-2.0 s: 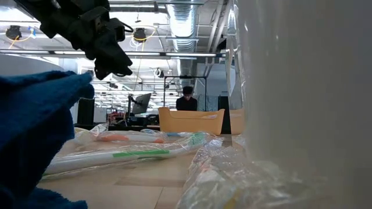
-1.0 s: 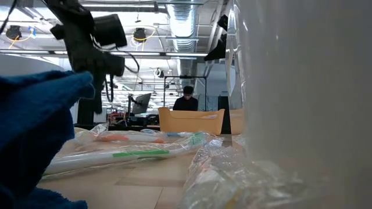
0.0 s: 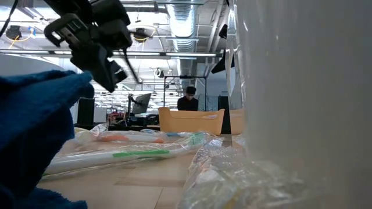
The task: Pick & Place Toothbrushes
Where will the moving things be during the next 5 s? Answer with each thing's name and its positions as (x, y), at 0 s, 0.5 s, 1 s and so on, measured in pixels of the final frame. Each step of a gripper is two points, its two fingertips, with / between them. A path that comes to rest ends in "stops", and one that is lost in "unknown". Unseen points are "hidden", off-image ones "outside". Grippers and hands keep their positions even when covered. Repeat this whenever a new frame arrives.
wrapped orange toothbrush: (119, 137) (119, 137) (119, 137) (119, 137) (119, 137) (119, 137) (119, 137) (120, 137) (122, 136) (124, 130) (133, 121)
robot's left gripper: (112, 92)/(109, 89) (123, 110)/(116, 106) (126, 108)/(114, 109) (121, 116)/(100, 124) (109, 120)/(83, 128) (103, 128)/(80, 136) (110, 127)/(90, 134) (112, 134)/(93, 141) (107, 136)/(100, 138) (108, 135)/(106, 136) (129, 116)/(127, 116)
robot's right gripper: (211, 72)/(212, 71) (214, 74)/(214, 74) (216, 77)/(216, 77) stops

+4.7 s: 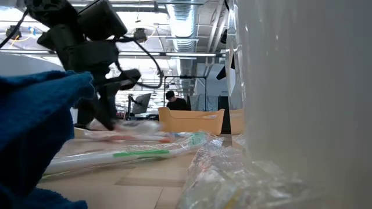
wrapped orange toothbrush: (126, 126) (138, 118) (148, 103) (161, 66) (178, 22) (183, 5) (178, 4) (180, 5) (184, 6) (186, 6) (191, 15)
robot's left gripper: (115, 129)/(114, 129) (131, 116)/(130, 116) (135, 117)/(134, 117) (157, 65)/(157, 66) (179, 25)/(179, 25) (184, 8)/(184, 8) (177, 4)/(177, 4) (182, 12)/(182, 12) (185, 8)/(185, 7) (186, 7)/(186, 7) (191, 21)/(191, 21)
robot's right gripper: (217, 78)/(217, 78) (218, 79)/(218, 79) (218, 79)/(218, 79) (218, 79)/(218, 79) (210, 68)/(210, 69) (208, 35)/(205, 39) (218, 25)/(217, 29) (212, 14)/(210, 19) (210, 9)/(208, 14) (202, 11)/(200, 16) (196, 11)/(194, 21)

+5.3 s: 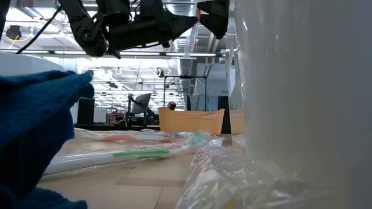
wrapped orange toothbrush: (196, 16) (198, 16) (197, 16) (205, 11) (213, 6) (217, 3) hidden hidden hidden hidden hidden
robot's left gripper: (196, 19)/(196, 19) (198, 20)/(199, 20) (198, 20)/(198, 20) (196, 23)/(198, 20) (176, 15)/(178, 12) (173, 11)/(175, 7) (173, 9)/(175, 6) outside outside outside outside
robot's right gripper: (196, 6)/(193, 16) (195, 3)/(192, 14) (194, 11)/(193, 13) (194, 16)/(194, 17) (207, 2)/(206, 3) outside outside outside outside outside outside

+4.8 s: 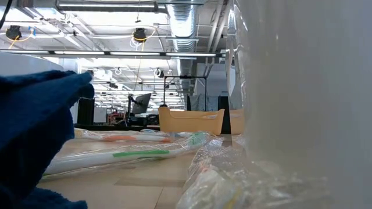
translucent white plastic bin: (305, 93) (305, 93) (311, 95) (316, 97) (320, 99) stops
robot's right gripper: outside (369, 60)/(365, 62) outside outside outside outside/(356, 105) outside/(352, 107) (348, 100)/(342, 103) (277, 39)/(277, 39) (263, 47)/(263, 47) (289, 100)/(289, 100)

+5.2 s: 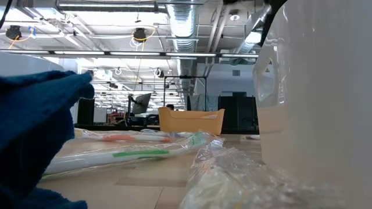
robot's left gripper: outside outside outside (156, 0)/outside (162, 18)/(163, 16) (160, 43)/(164, 43) (163, 57)/(165, 55) (138, 84)/(134, 80) (116, 135)/(109, 134) (115, 148)/(112, 148) (117, 140)/(117, 140)
robot's right gripper: (290, 93)/(290, 93) outside outside outside outside outside (216, 24)/(215, 27) (214, 23)/(213, 32) (214, 23)/(213, 33) stops

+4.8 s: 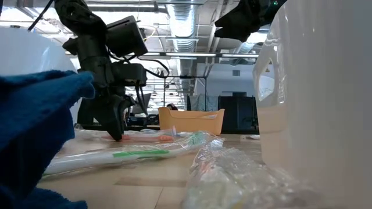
wrapped orange toothbrush: (124, 136) (127, 129) (141, 111) (169, 81) (185, 72) (195, 83) (196, 83) (199, 85) (212, 77) (224, 39) hidden
robot's left gripper: (115, 146)/(114, 146) (120, 132)/(119, 132) (133, 118)/(133, 118) (166, 82)/(166, 81) (190, 75)/(190, 75) (195, 83)/(195, 83) (195, 85)/(195, 85) (197, 83)/(197, 83) (197, 59)/(196, 54) (168, 29)/(166, 23) (163, 11)/(161, 3)
robot's right gripper: (215, 25)/(213, 35) (215, 26)/(214, 35) (215, 27)/(214, 36) (226, 32)/(221, 43) (220, 37)/(214, 48) (222, 76)/(215, 81) (221, 77)/(219, 78) (226, 82)/(225, 82) (239, 84)/(238, 84) (301, 15)/(299, 16) outside

